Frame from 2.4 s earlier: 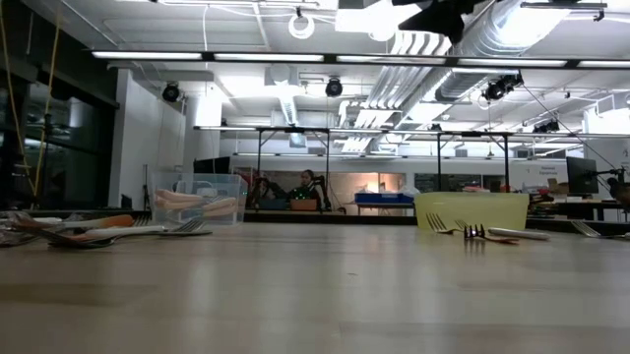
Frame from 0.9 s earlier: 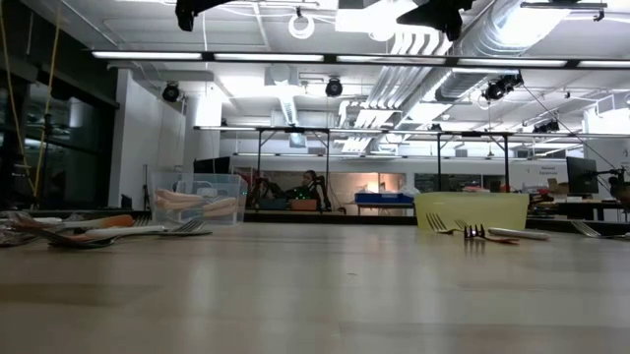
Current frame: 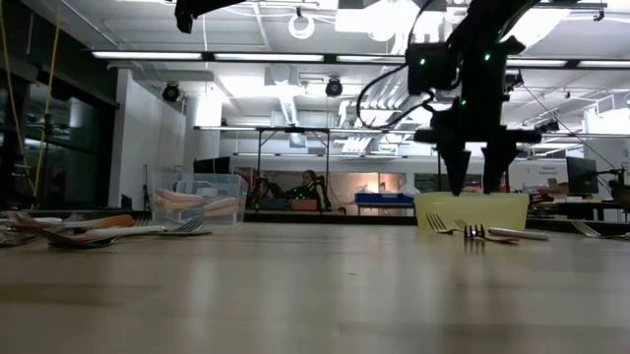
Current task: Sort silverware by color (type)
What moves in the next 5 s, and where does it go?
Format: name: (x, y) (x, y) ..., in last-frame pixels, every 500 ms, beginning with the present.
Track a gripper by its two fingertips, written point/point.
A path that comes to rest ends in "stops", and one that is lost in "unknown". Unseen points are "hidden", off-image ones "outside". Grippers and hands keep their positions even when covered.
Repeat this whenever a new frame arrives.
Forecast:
orange-handled fork: (489, 235) (486, 235) (486, 236) (494, 236) (494, 236) (494, 236) (476, 200) (446, 141) (416, 81) (404, 50) (404, 37)
robot's right gripper: (457, 193)/(485, 191) (462, 224)/(493, 223) (454, 226)/(482, 227) (464, 225)/(472, 226) (457, 212)/(472, 213) (467, 232)/(485, 234) (479, 233)/(481, 233) (475, 223)/(476, 223) (410, 109)/(410, 109) (378, 14)/(378, 15) (378, 13)/(378, 13)

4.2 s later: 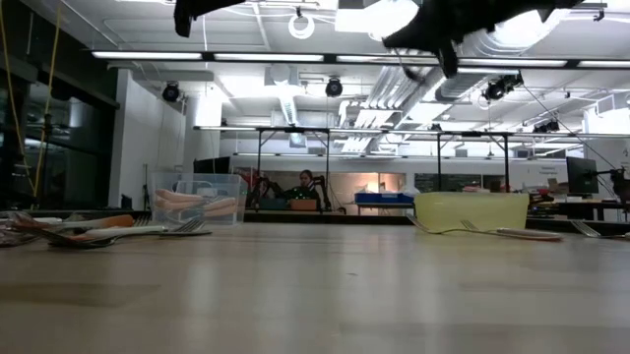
orange-handled fork: (404, 57) (404, 45) (404, 32) hidden hidden hidden hidden hidden hidden hidden hidden
robot's right gripper: (385, 45)/(385, 45) (378, 13)/(378, 13) (378, 12)/(378, 12) outside outside outside outside outside outside outside outside

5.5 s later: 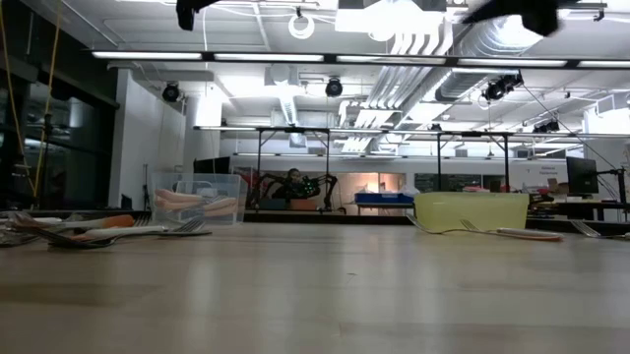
orange and white handled fork: (71, 222) (71, 222) (71, 222) (71, 222) (71, 222) (71, 222) (71, 222) (73, 222) (76, 222) (78, 222) (78, 201)
robot's left gripper: outside outside outside outside (171, 104)/(183, 93) (103, 155)/(121, 156) (79, 206)/(100, 208) (90, 213)/(109, 215) (88, 231)/(101, 235) (97, 234)/(98, 234) (95, 221)/(96, 221)
robot's right gripper: outside/(461, 24) outside outside outside outside outside outside outside/(358, 3) outside/(355, 9) stops

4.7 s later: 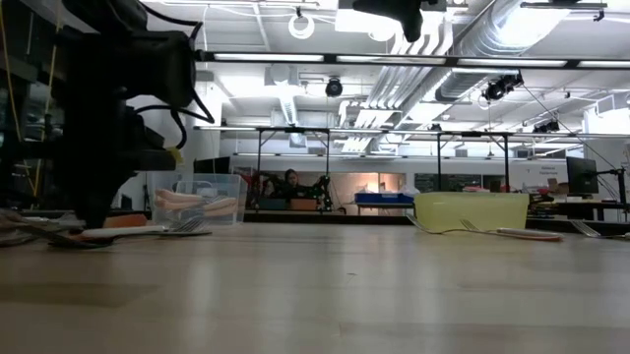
orange and white handled fork: (76, 221) (79, 187) (228, 29) (263, 23) (298, 16) (315, 20) (326, 24) (327, 25) (330, 27) (363, 25) (424, 18)
robot's left gripper: (94, 231)/(96, 231) (114, 194)/(115, 194) (243, 19)/(243, 19) outside outside outside outside outside outside outside outside
robot's right gripper: outside/(354, 8) outside/(354, 8) outside/(353, 3) outside outside outside/(325, 17) (321, 6)/(322, 13) (322, 14)/(322, 14) (323, 15)/(323, 15) (351, 12)/(351, 12) (415, 5)/(415, 5)

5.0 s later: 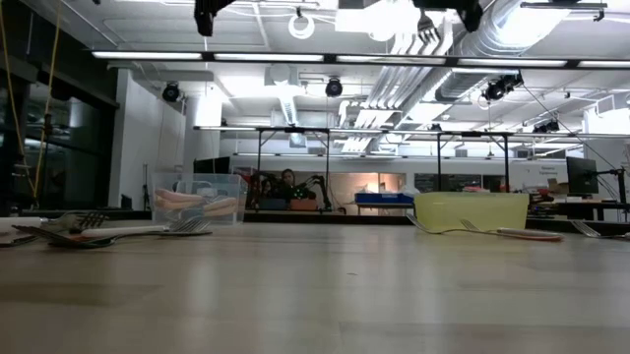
orange and white handled fork: (424, 18) (426, 16) (405, 15) (346, 15) (330, 20) (320, 23) (309, 29) (285, 35) (273, 33) (261, 32) (256, 31)
robot's right gripper: (415, 5)/(415, 5) outside (410, 5)/(410, 5) outside (313, 7)/(313, 7) (314, 7)/(314, 7) (329, 2)/(329, 8) (382, 4)/(385, 24) outside outside outside

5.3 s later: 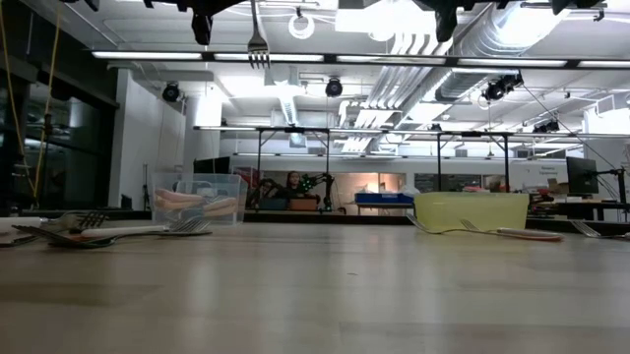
orange and white handled fork: (256, 31) (148, 18) hidden hidden hidden hidden hidden hidden hidden hidden hidden
robot's left gripper: outside outside (29, 13)/(29, 13) outside outside outside outside outside (121, 53)/(136, 33) (238, 12)/outside outside
robot's right gripper: outside outside (394, 6)/(394, 6) (395, 10)/(395, 10) (395, 11)/(395, 11) (395, 13)/(395, 13) (396, 16)/(396, 16) (396, 17)/(396, 17) (395, 16)/(395, 16) outside outside

